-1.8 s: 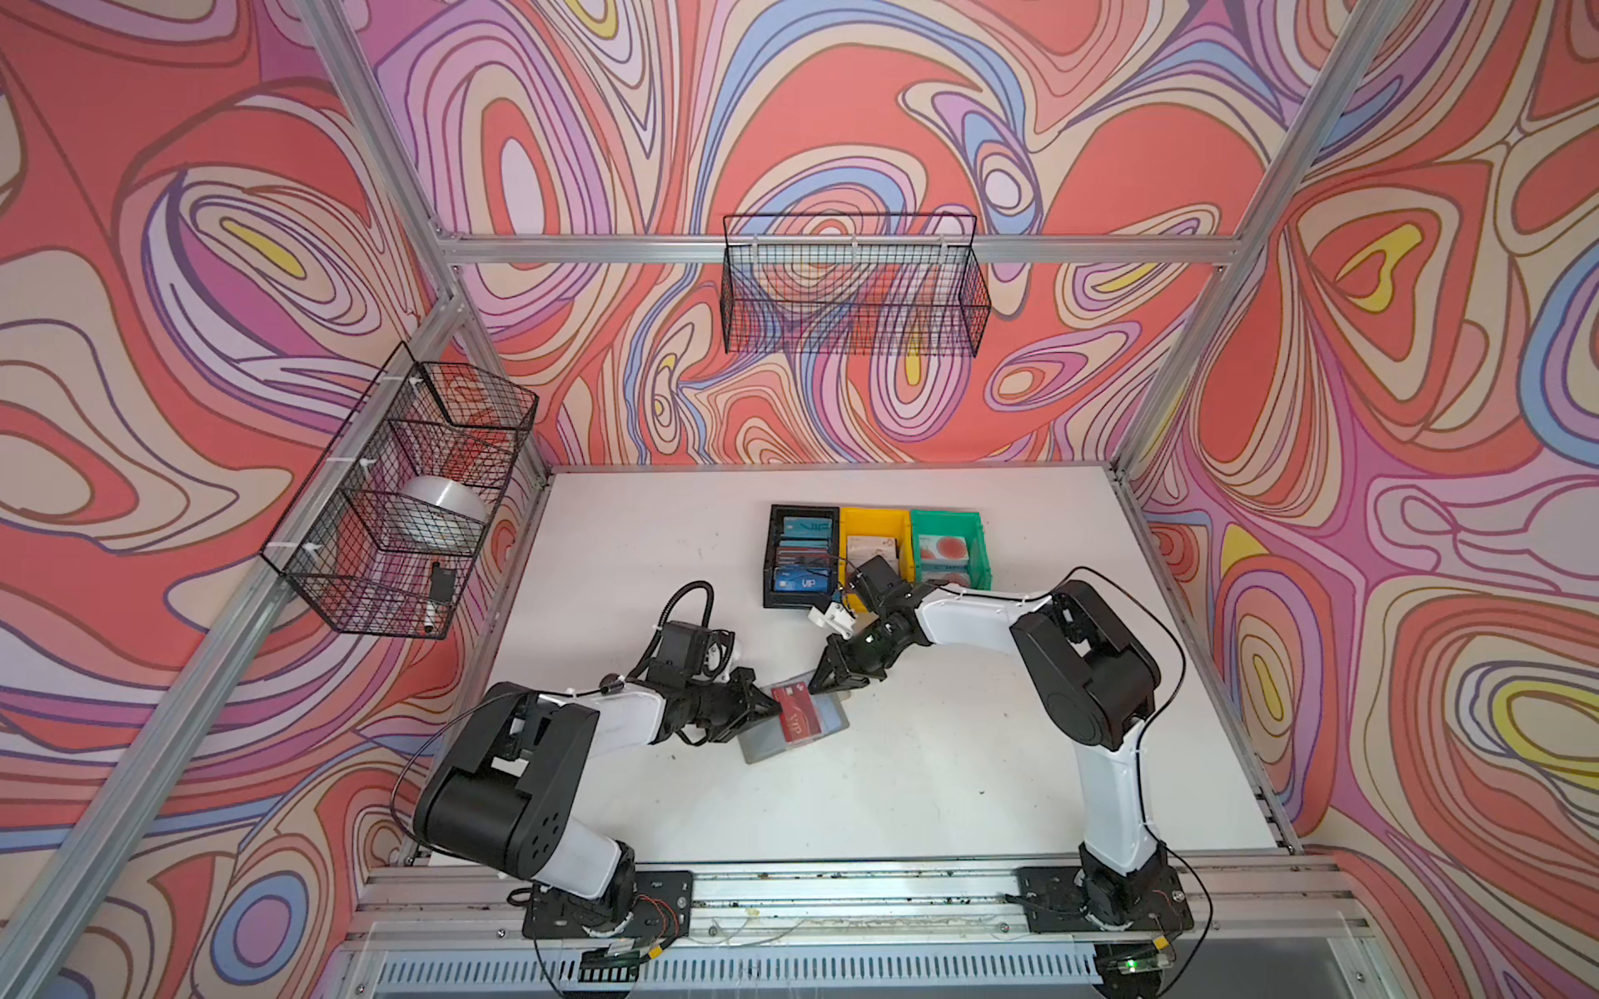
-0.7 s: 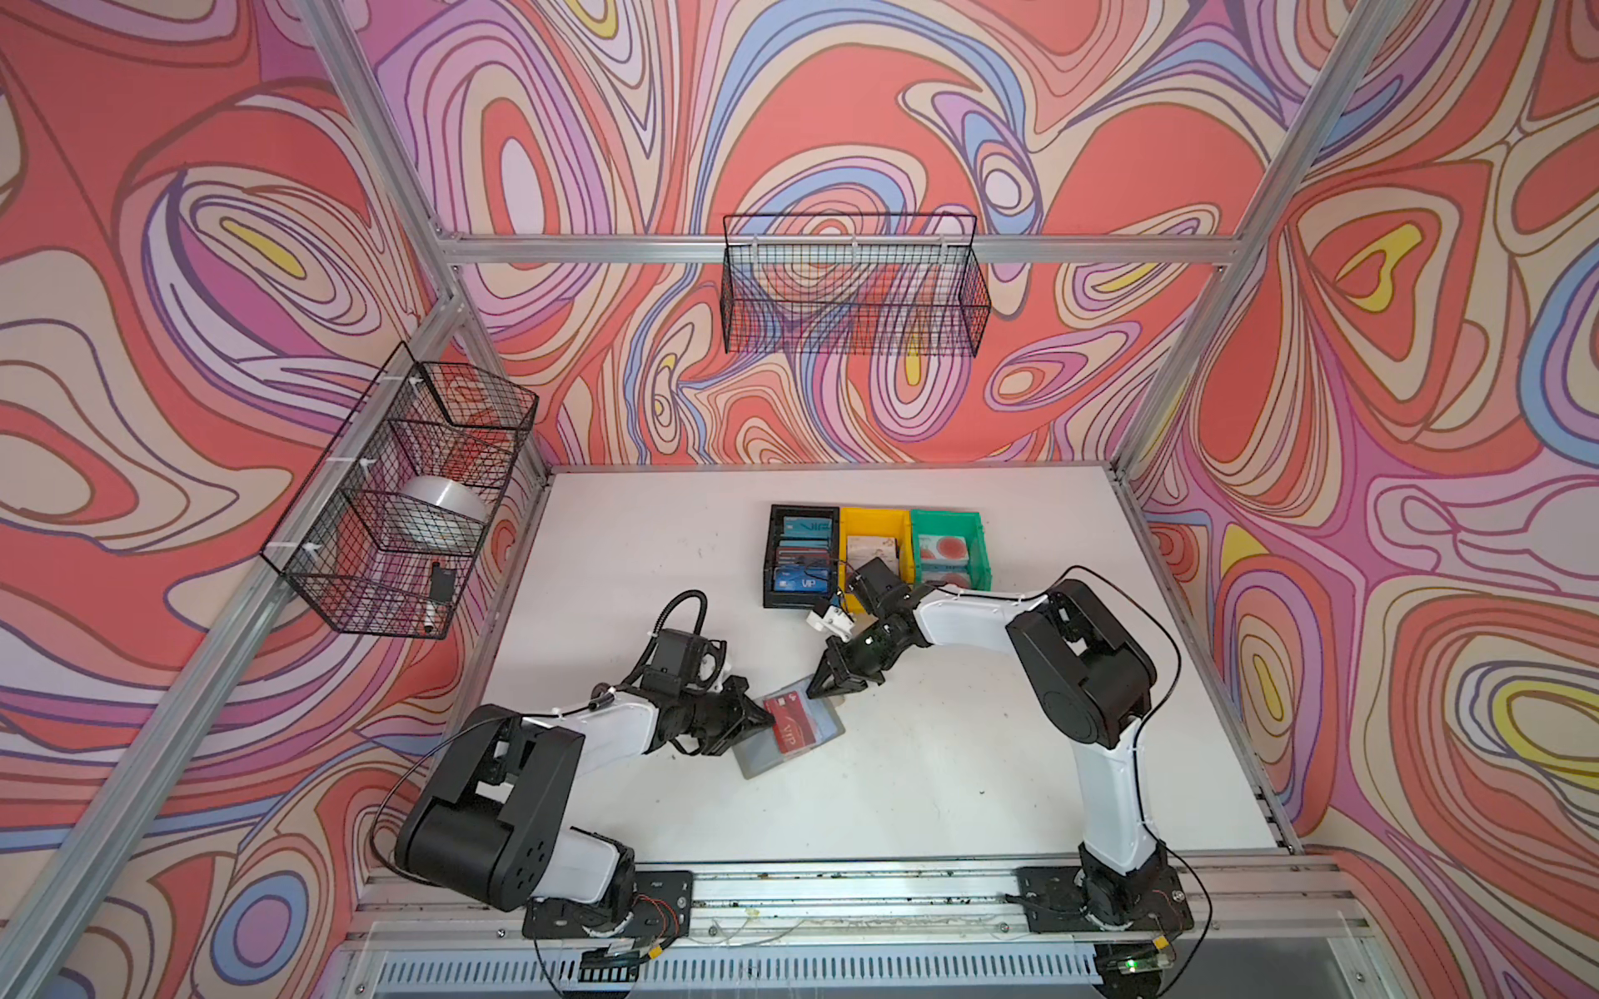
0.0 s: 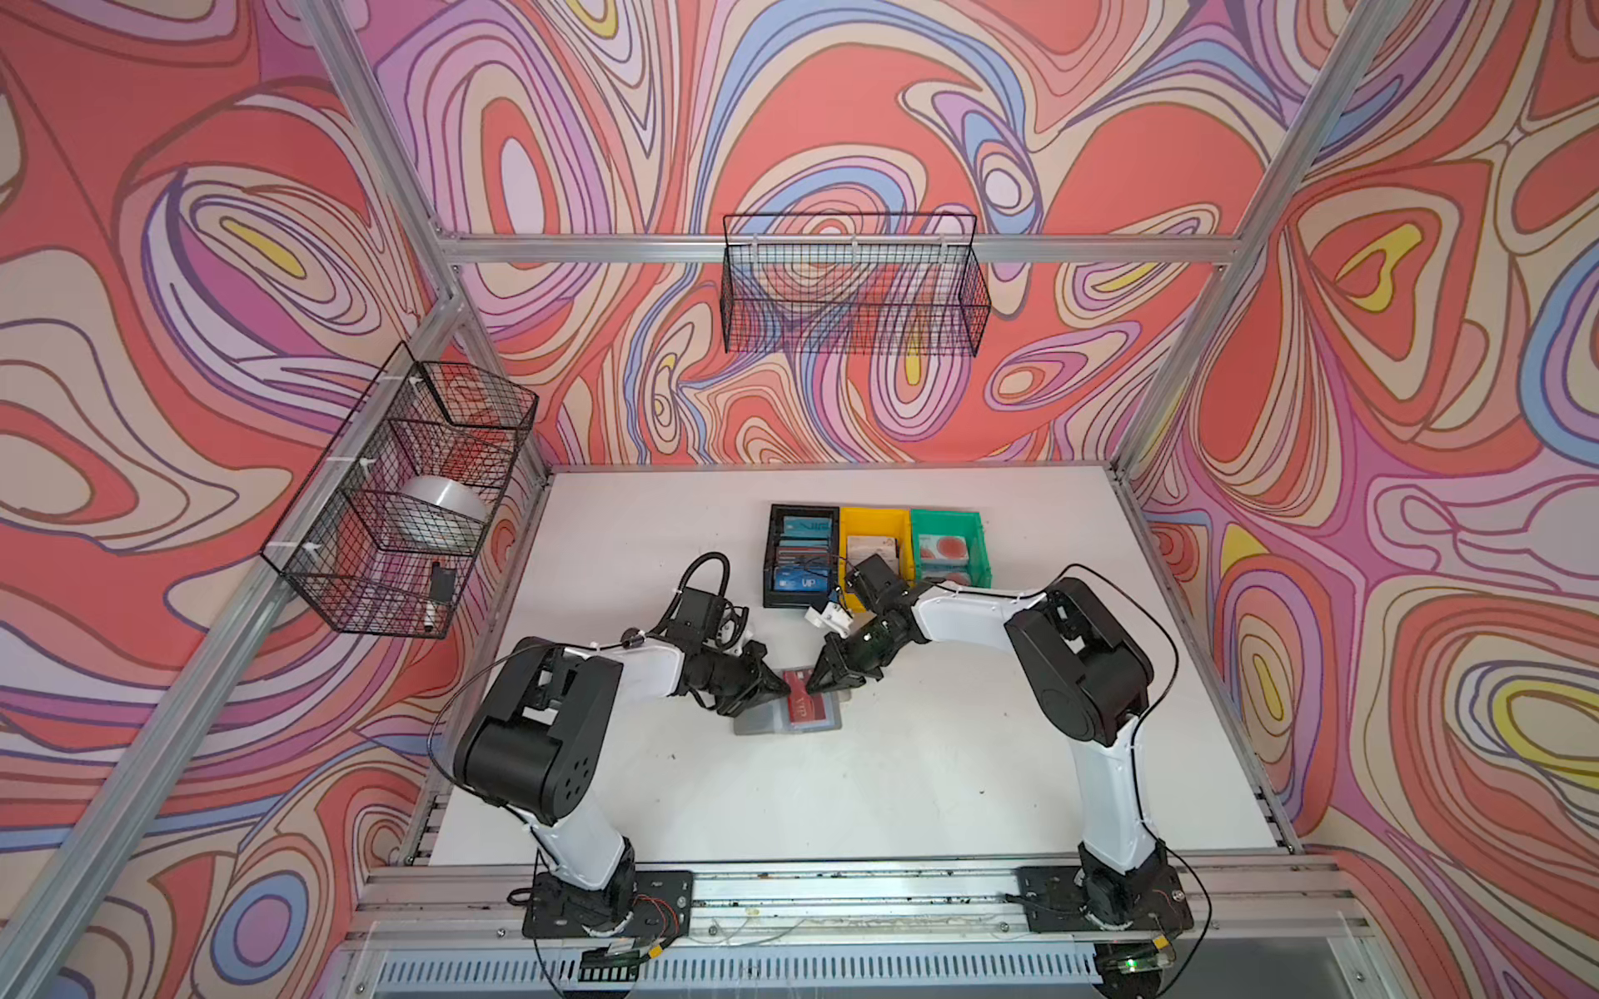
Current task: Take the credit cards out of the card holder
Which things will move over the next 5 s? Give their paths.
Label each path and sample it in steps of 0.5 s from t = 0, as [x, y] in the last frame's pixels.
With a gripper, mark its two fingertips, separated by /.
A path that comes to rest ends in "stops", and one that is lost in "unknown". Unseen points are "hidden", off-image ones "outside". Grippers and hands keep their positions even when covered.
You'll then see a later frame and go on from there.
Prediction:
red credit card: [804, 694] [801, 693] [797, 697] [780, 699] [771, 697] [780, 664] [782, 662] [784, 652] stops
robot's left gripper: [788, 691]/[788, 691] [784, 688]/[784, 688] [780, 693]/[780, 693] [766, 696]/[766, 696] [755, 692]/[755, 692] [765, 660]/[765, 660] [767, 658]/[767, 658] [768, 647]/[768, 647] stops
robot's right gripper: [808, 690]/[811, 691] [813, 684]/[817, 684] [814, 684]/[817, 685] [814, 684]/[817, 685] [815, 680]/[820, 682] [805, 656]/[811, 661] [803, 649]/[807, 654] [801, 644]/[805, 649] stops

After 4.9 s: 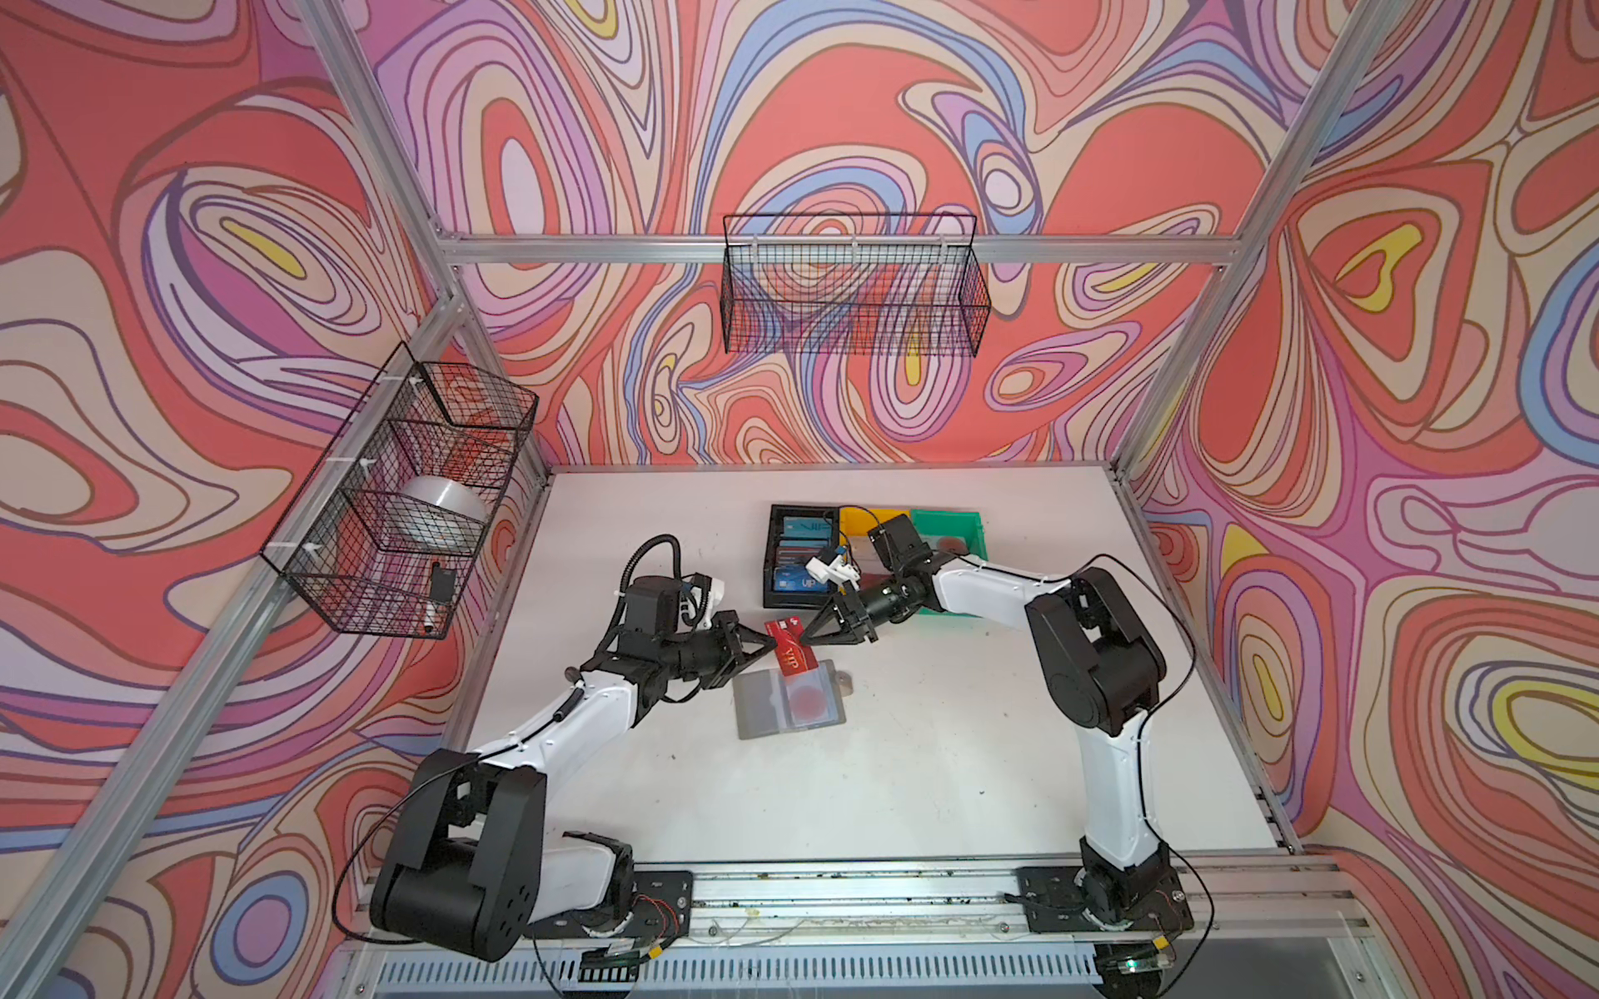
red credit card: [792, 647] [790, 644] [832, 587] [877, 560] [889, 566] [884, 571] stops
robot's left gripper: [776, 645]/[776, 645] [775, 653]/[779, 649] [776, 648]/[782, 644] [778, 647]/[782, 643] [779, 646]/[783, 642] [780, 645]/[784, 641] [780, 645]/[784, 641] [780, 648]/[783, 644] [779, 653]/[783, 649] [772, 697]/[772, 697] [760, 713]/[760, 713]
robot's right gripper: [800, 640]/[801, 642] [801, 636]/[801, 636] [842, 582]/[842, 582] [890, 557]/[891, 556] [894, 560]/[895, 559] [885, 581]/[885, 581] [884, 582]/[885, 581] [881, 590]/[884, 584] [878, 553]/[886, 541] [844, 632]/[847, 628] [824, 696]/[825, 695]

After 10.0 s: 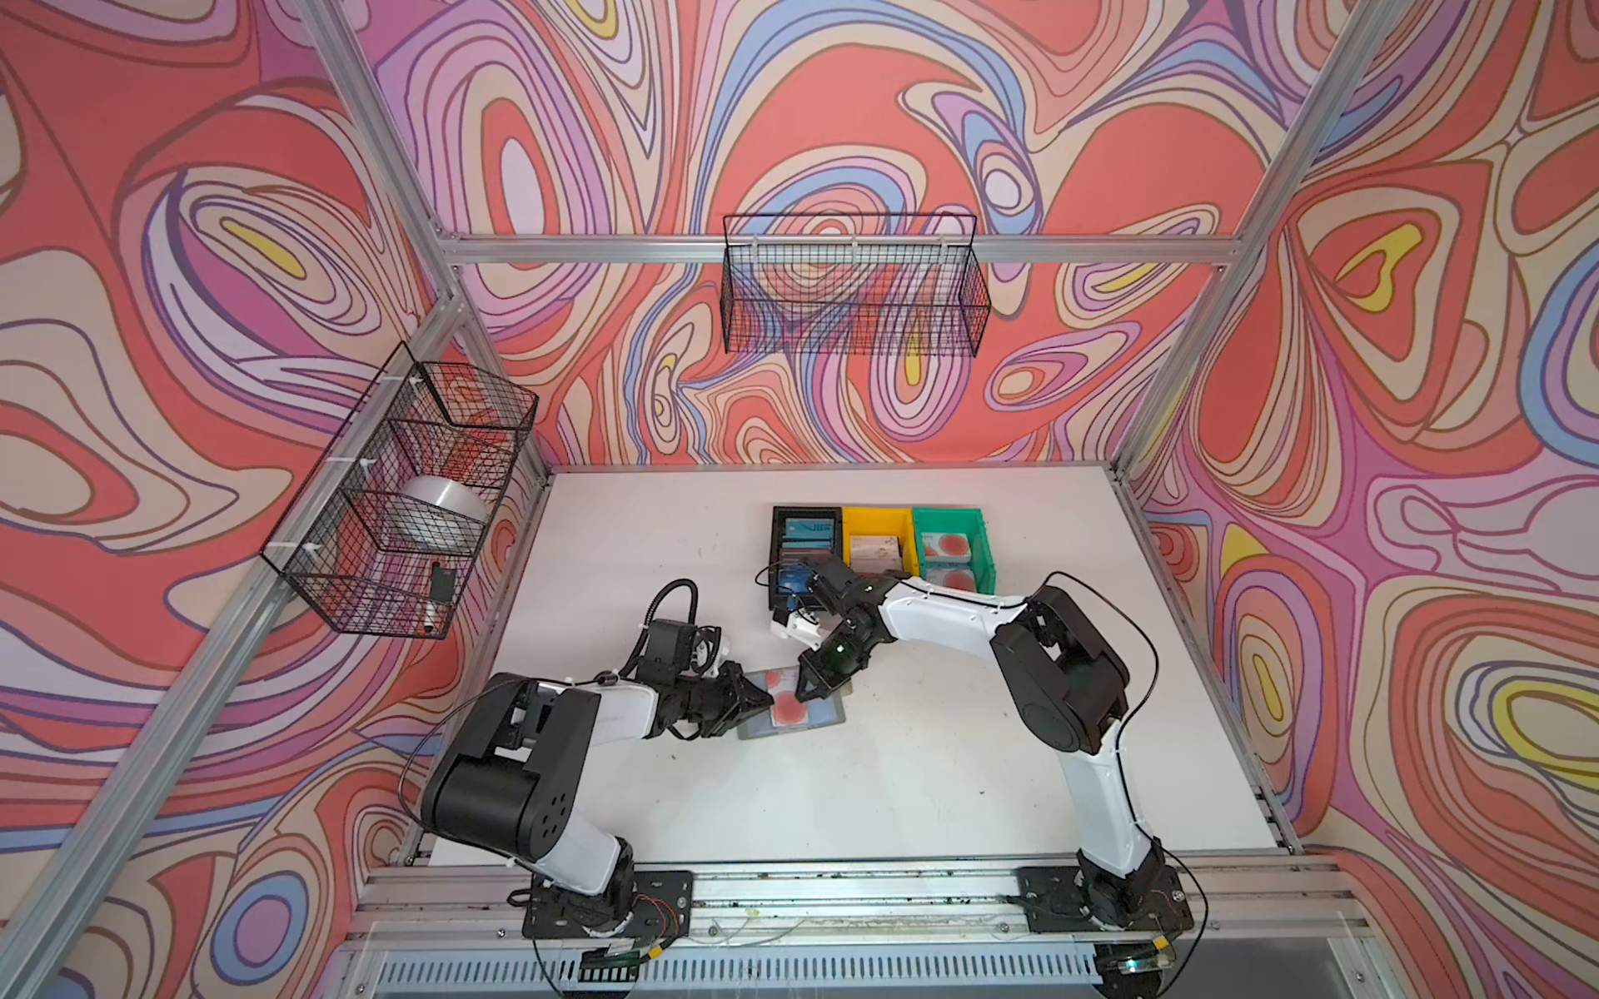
white card with red circles: [787, 697] [787, 697] [779, 701] [761, 704] [763, 668] [777, 649] [799, 641] [805, 632] [810, 631] [831, 614] [914, 537]
robot's left gripper: [770, 704]/[773, 702] [772, 703]/[772, 703] [763, 705]/[763, 705] [745, 704]/[745, 704] [748, 670]/[748, 670] [759, 660]/[759, 660] [790, 649]/[790, 649] [793, 640]/[793, 640] [795, 642]/[795, 642] [790, 652]/[792, 650] [783, 648]/[786, 646]
robot's right gripper: [799, 699]/[800, 698] [799, 700]/[799, 699] [799, 701]/[800, 700] [803, 700]/[804, 700] [812, 665]/[818, 662] [831, 620]/[833, 623] [828, 625]/[830, 628] [825, 629]/[827, 632] [820, 635]/[820, 636] [839, 620]/[839, 620] [919, 542]/[920, 541]

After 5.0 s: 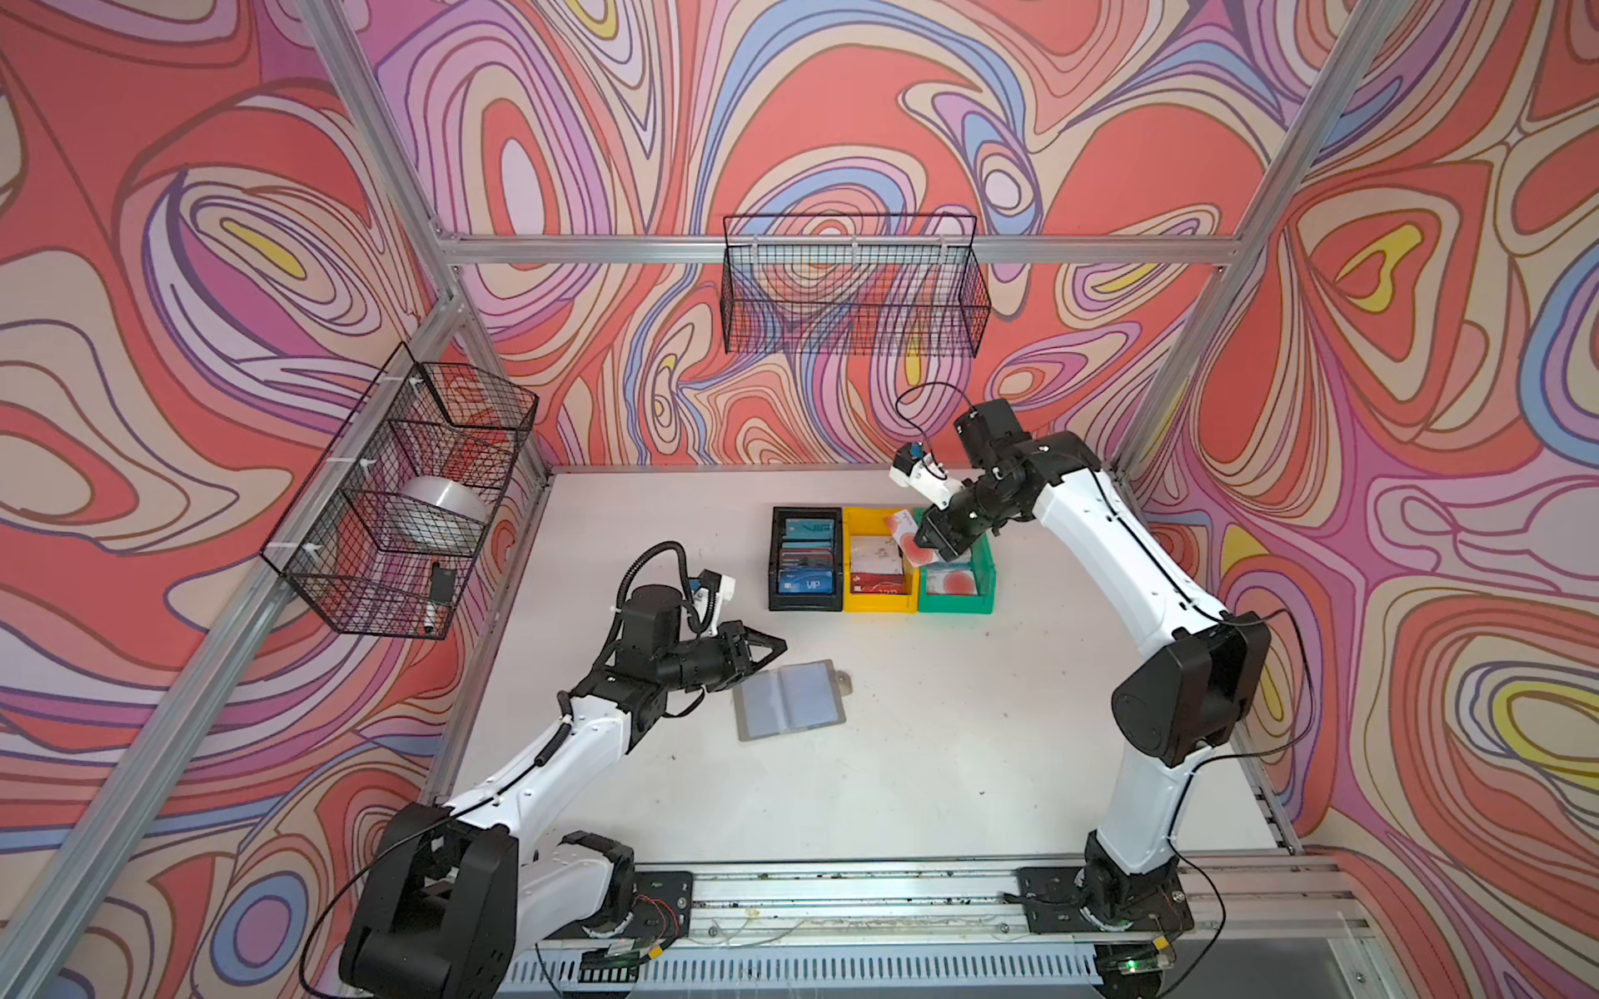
white card with red circles: [914, 537] [941, 557] [951, 568] [949, 575] stops
robot's left gripper: [783, 648]/[786, 646] [784, 648]/[786, 647] [782, 648]/[784, 646] [782, 648]/[784, 647] [781, 653]/[783, 651] [780, 659]/[782, 657] [777, 662]/[782, 659] [740, 624]/[759, 613] [659, 612]/[704, 599] [595, 648]/[659, 635] [598, 639]/[661, 629]
robot's right gripper: [919, 542]/[920, 541] [968, 554]/[968, 553] [980, 563]/[981, 562] [970, 571]/[970, 570] [955, 588]/[955, 588] [949, 583]/[954, 571] [944, 553]/[965, 526] [984, 553]/[1042, 537] [1022, 580]/[1082, 582] [1003, 587]/[1059, 589] [1004, 578]/[1059, 579]

